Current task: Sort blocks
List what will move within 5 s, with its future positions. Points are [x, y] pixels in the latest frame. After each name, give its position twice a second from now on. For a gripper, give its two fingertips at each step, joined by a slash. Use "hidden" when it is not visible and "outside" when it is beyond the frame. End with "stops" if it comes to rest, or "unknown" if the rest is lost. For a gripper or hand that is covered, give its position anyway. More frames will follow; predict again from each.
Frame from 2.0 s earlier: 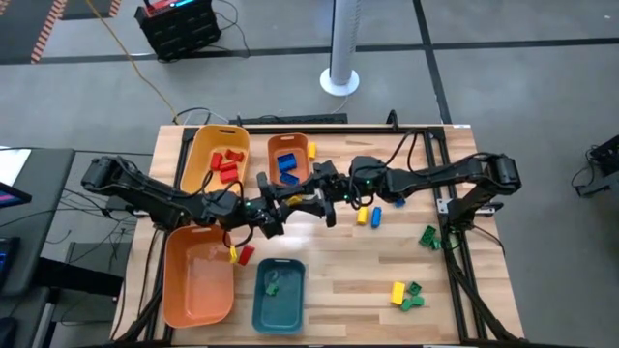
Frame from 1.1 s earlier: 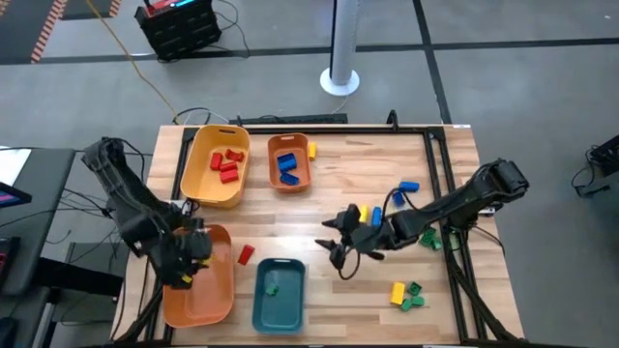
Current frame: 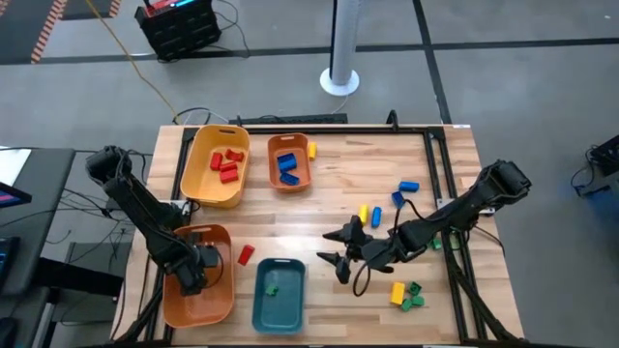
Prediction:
robot's left gripper: [201, 262]/[200, 274] [202, 266]/[200, 282] [260, 238]/[257, 254] [289, 223]/[289, 238] [290, 232]/[287, 246] [287, 223]/[284, 237] stops
robot's right gripper: [316, 253]/[323, 236] [318, 252]/[325, 235] [343, 242]/[350, 224] [360, 240]/[369, 228] [368, 249]/[377, 237] [370, 278]/[378, 262] [388, 290]/[404, 282] [391, 299]/[408, 295] stops

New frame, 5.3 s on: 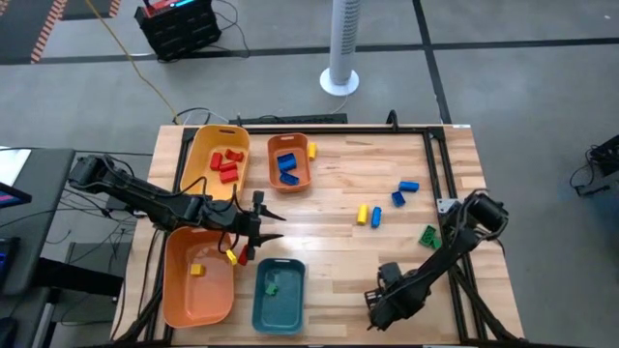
large yellow block: hidden hidden hidden hidden [328, 231] [317, 229] [295, 243] [282, 249] [271, 256] [267, 246] [266, 235]
robot's left gripper: [286, 222]/[284, 236] [287, 222]/[285, 236] [283, 222]/[280, 236] [281, 219]/[279, 233] [264, 209]/[263, 224] [259, 203]/[258, 217] [258, 203]/[257, 218] [253, 195]/[253, 210] [240, 214]/[235, 228] [242, 234]/[235, 248] [256, 223]/[253, 235]
robot's right gripper: [386, 293]/[402, 289] [379, 275]/[386, 272] [363, 251]/[369, 246] [345, 242]/[351, 237] [325, 239]/[331, 233] [314, 236]/[320, 230] [293, 249]/[298, 241] [283, 258]/[286, 248] [268, 265]/[269, 255] [262, 251]/[263, 242] [264, 243]/[265, 235]

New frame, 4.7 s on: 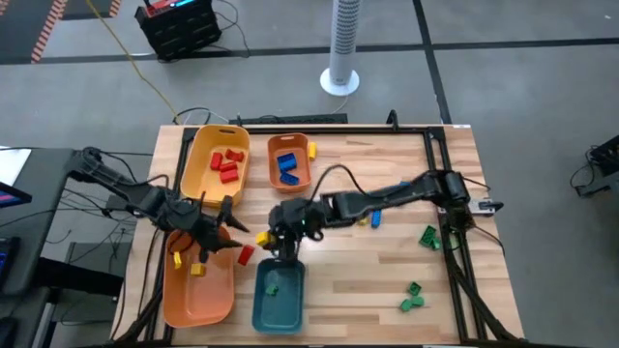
small yellow block: [197, 270] [197, 270] [197, 270] [197, 270] [197, 270] [197, 270] [197, 270] [200, 267] [204, 262] stops
large yellow block: [265, 238] [266, 233] [267, 235] [265, 238] [246, 247] [213, 258] [194, 262] [191, 267] [195, 275] [200, 274] [203, 273]
robot's left gripper: [250, 233]/[244, 245] [260, 224]/[256, 237] [273, 231]/[267, 245] [277, 237]/[274, 244] [256, 242]/[252, 250] [208, 256]/[204, 265] [193, 259]/[192, 267] [190, 263]/[189, 275] [190, 270]/[188, 283] [194, 274]/[190, 288] [216, 248]/[216, 262]
robot's right gripper: [263, 248]/[264, 240] [267, 243]/[267, 236] [267, 244]/[268, 237] [265, 240]/[266, 228] [287, 235]/[290, 220] [309, 243]/[314, 226] [320, 244]/[326, 226] [323, 245]/[330, 228] [322, 248]/[329, 230] [322, 250]/[329, 232] [333, 248]/[340, 230]

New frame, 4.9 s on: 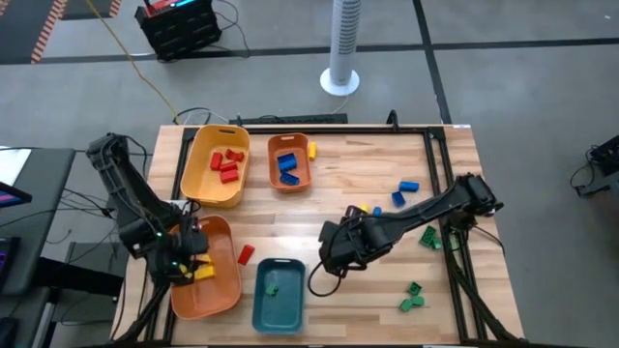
red block: [246, 254] [246, 254] [246, 254] [246, 254] hidden hidden hidden hidden hidden [275, 236] hidden
robot's left gripper: [210, 249]/[209, 262] [240, 252]/[238, 266] [247, 282]/[241, 296] [247, 285]/[242, 299] [252, 251]/[249, 264] [251, 245]/[247, 257] [249, 243]/[244, 255] [262, 229]/[256, 240] [291, 214]/[283, 223] [284, 215]/[283, 228] [270, 220]/[273, 234]
robot's right gripper: [331, 248]/[338, 230] [329, 248]/[337, 230] [332, 251]/[340, 233] [332, 251]/[340, 234] [342, 245]/[350, 229] [347, 241]/[355, 227] [344, 242]/[351, 227] [341, 243]/[349, 228] [342, 246]/[350, 231] [347, 249]/[355, 233] [345, 251]/[352, 236]

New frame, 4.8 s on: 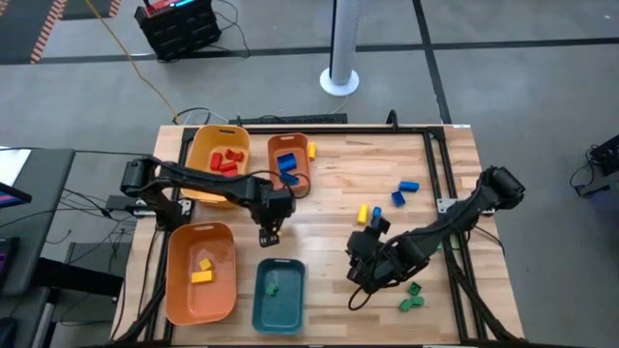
red block: hidden hidden [268, 229] [264, 227] [259, 225] hidden hidden hidden hidden hidden [226, 169]
robot's left gripper: [271, 220]/[273, 233] [271, 213]/[276, 229] [275, 216]/[278, 232] [275, 222]/[275, 223] [268, 213]/[269, 222] [262, 212]/[266, 227] [267, 213]/[270, 226] [268, 215]/[269, 222] [263, 177]/[265, 185] [230, 158]/[234, 164] [228, 159]/[235, 168]
robot's right gripper: [345, 250]/[352, 235] [344, 251]/[351, 235] [344, 251]/[351, 235] [344, 251]/[351, 235] [343, 249]/[350, 234] [341, 249]/[348, 233] [341, 249]/[348, 233] [341, 250]/[348, 234] [340, 250]/[347, 235] [339, 249]/[347, 234] [347, 232]/[356, 219]

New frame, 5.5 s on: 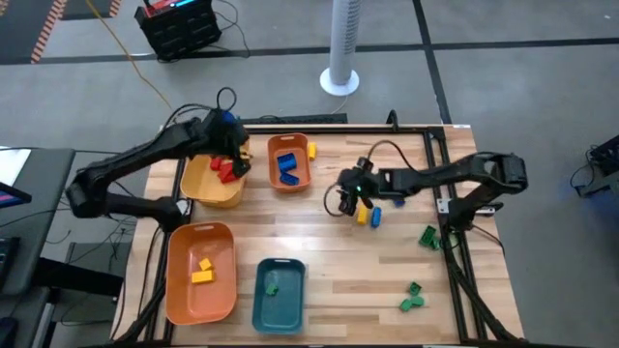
narrow yellow block: [311, 151] [311, 151] [311, 151] [311, 151] [311, 151] [311, 151] [313, 152] [318, 154] [316, 163] [307, 177] [299, 192]
robot's left gripper: [246, 145]/[253, 157] [265, 157]/[270, 171] [269, 157]/[274, 171] [269, 156]/[275, 171] [269, 156]/[275, 170] [269, 156]/[275, 170] [269, 155]/[275, 169] [269, 155]/[275, 169] [268, 162]/[271, 177] [274, 180]/[274, 195] [286, 187]/[287, 203]
robot's right gripper: [336, 191]/[342, 178] [323, 175]/[327, 157] [313, 159]/[316, 139] [310, 161]/[314, 141] [310, 162]/[313, 143] [312, 162]/[314, 142] [312, 164]/[313, 145] [317, 164]/[318, 150] [327, 169]/[329, 155] [318, 184]/[321, 168] [297, 203]/[296, 193]

